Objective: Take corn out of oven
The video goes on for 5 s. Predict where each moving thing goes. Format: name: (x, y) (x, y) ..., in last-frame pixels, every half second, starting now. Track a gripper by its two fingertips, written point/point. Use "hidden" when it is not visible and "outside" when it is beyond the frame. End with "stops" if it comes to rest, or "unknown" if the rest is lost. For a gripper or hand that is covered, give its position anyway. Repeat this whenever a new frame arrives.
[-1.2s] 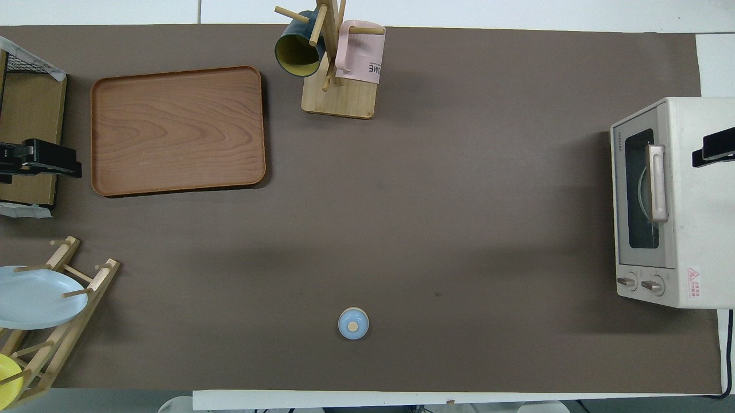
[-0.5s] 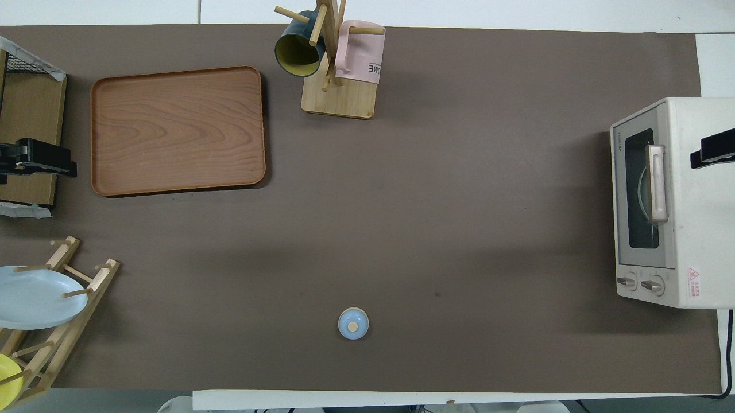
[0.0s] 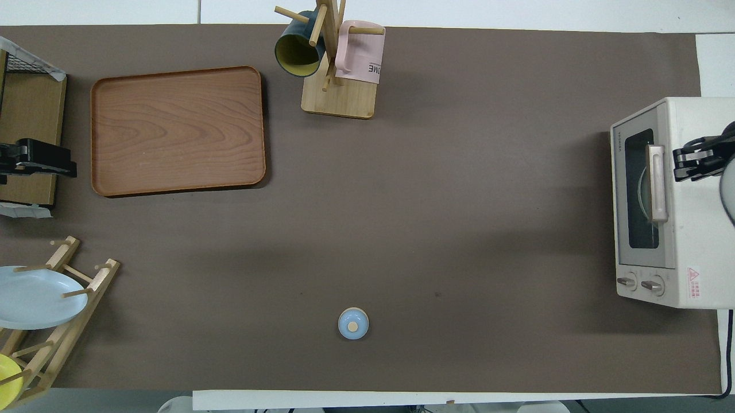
toaster oven door: (643, 186) (643, 186) (643, 186) (621, 187) (589, 191) (579, 195) stops
robot's left gripper: (69, 169)/(3, 176) (69, 169)/(3, 176) (69, 170)/(3, 176) (69, 170)/(3, 176) (69, 170)/(3, 176) (69, 170)/(3, 177) (69, 170)/(3, 177) (69, 170)/(3, 177) (69, 171)/(3, 177) (69, 174)/(4, 180) (59, 184)/outside
robot's right gripper: (698, 175)/(681, 175) (671, 178)/(670, 178) (660, 176)/(659, 176) (616, 166)/(616, 166) (549, 163)/(549, 163) (510, 154)/(509, 154) (563, 161)/(544, 158) (602, 182)/(577, 180) (604, 185)/(584, 184) (591, 183)/(589, 183) (447, 179)/(445, 179)

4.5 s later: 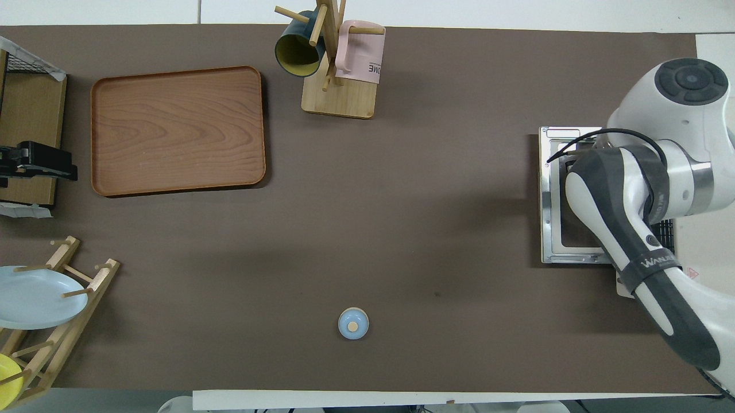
toaster oven door: (579, 195) (579, 195) (579, 195) (579, 195) (579, 195) (579, 195) (579, 195) (585, 193) (621, 188) (643, 186) (643, 186)
yellow corn cob: hidden hidden (368, 194) (363, 194) (363, 194) (363, 194) (345, 185) (246, 143) (186, 130) stops
robot's left gripper: (69, 173)/(3, 180) (60, 183)/outside (56, 202)/outside (128, 198)/(73, 210) (312, 192)/(269, 209) (375, 186)/(339, 205) (365, 190)/(344, 202) (252, 144)/(228, 153) (181, 130)/(144, 137) (82, 141)/(23, 152) (54, 167)/outside
robot's right gripper: (593, 183)/(591, 183) (461, 178)/(460, 178) (328, 187)/(327, 187) (340, 170)/(314, 161) (492, 166)/(481, 164) (528, 201)/(526, 201) (539, 199)/(537, 199) (551, 195)/(549, 195) (640, 178)/(637, 179) (657, 178)/(628, 181) (713, 172)/(651, 170)

